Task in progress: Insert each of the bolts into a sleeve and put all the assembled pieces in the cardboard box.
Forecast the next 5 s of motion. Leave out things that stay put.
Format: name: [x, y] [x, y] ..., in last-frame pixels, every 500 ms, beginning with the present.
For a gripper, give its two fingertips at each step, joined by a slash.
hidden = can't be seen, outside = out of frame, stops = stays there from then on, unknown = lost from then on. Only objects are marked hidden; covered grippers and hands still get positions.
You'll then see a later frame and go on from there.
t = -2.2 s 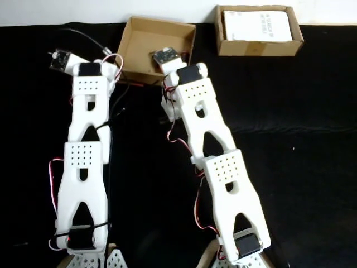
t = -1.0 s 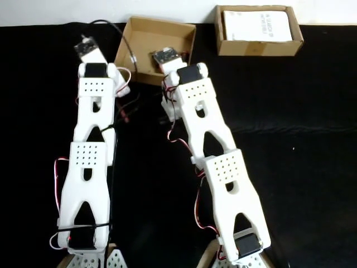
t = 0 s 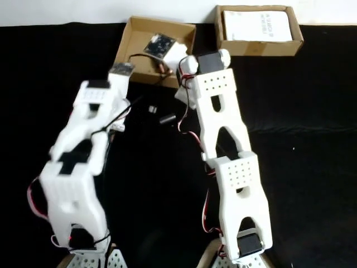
copper-coloured bolt: [111, 138] [97, 138] [83, 138] [80, 138] [80, 138] [81, 138] [81, 138] [82, 139] [86, 141] [92, 141] [103, 133]
black sleeve: [167, 119] hidden hidden hidden hidden hidden hidden hidden hidden hidden [256, 149]
left gripper: [109, 133]/[114, 135] [94, 134]/[100, 134] [79, 135]/[85, 134] [76, 135]/[83, 133] [76, 135]/[83, 133] [77, 135]/[83, 134] [77, 136]/[83, 134] [78, 136]/[84, 134] [82, 137]/[88, 136] [89, 138]/[95, 137] [100, 129]/[107, 130]
right gripper: [182, 108]/[194, 94] [178, 114]/[183, 99] [173, 121]/[173, 104] [170, 126]/[169, 110] [170, 127]/[168, 112] [169, 127]/[168, 114] [168, 126]/[167, 116] [170, 124]/[169, 115] [175, 122]/[177, 112] [218, 144]/[225, 135] [252, 155]/[264, 149]

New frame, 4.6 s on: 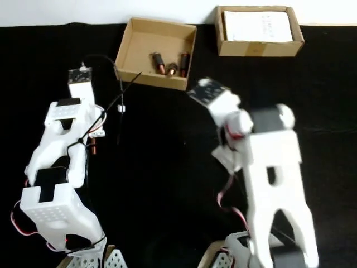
copper-coloured bolt: [93, 141] [103, 125] [102, 84] [109, 66] [147, 45] [162, 56] [178, 68] [182, 69] [181, 68] [181, 67] [179, 73]
black sleeve: hidden [256, 149] hidden [188, 98] [169, 104] hidden hidden hidden hidden hidden hidden
left gripper: [90, 138]/[96, 137] [99, 122]/[106, 123] [96, 86]/[106, 88] [103, 73]/[115, 75] [142, 51]/[154, 54] [156, 64]/[168, 67] [171, 76]/[181, 79] [175, 77]/[185, 80] [174, 75]/[184, 78] [175, 75]/[184, 78] [173, 80]/[182, 83]
right gripper: [226, 149]/[234, 140] [251, 153]/[263, 147] [244, 140]/[256, 138] [184, 101]/[194, 97] [165, 107]/[175, 101] stops

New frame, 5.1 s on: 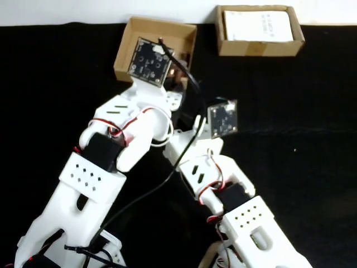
copper-coloured bolt: [178, 75] [173, 91] [167, 107] [178, 102] [170, 45] [168, 45] [171, 52] hidden [167, 59] stops
black sleeve: hidden hidden [167, 110] [178, 105] [169, 48] [168, 46] [171, 52] hidden [167, 55] stops
left gripper: [173, 82]/[182, 84] [166, 95]/[177, 99] [158, 109]/[171, 113] [114, 107]/[135, 107] [73, 131]/[89, 131] [84, 154]/[96, 154] [84, 154]/[96, 154] [92, 154]/[103, 155] [109, 155]/[118, 157] [117, 157]/[123, 159] [117, 158]/[123, 160]
right gripper: [164, 107]/[173, 102] [163, 110]/[173, 104] [163, 113]/[172, 107] [173, 107]/[183, 102] [164, 49]/[174, 47] [163, 48]/[173, 45] [161, 54]/[177, 50] [169, 55]/[186, 51] [199, 62]/[217, 60] [229, 83]/[248, 82] [236, 127]/[253, 128]

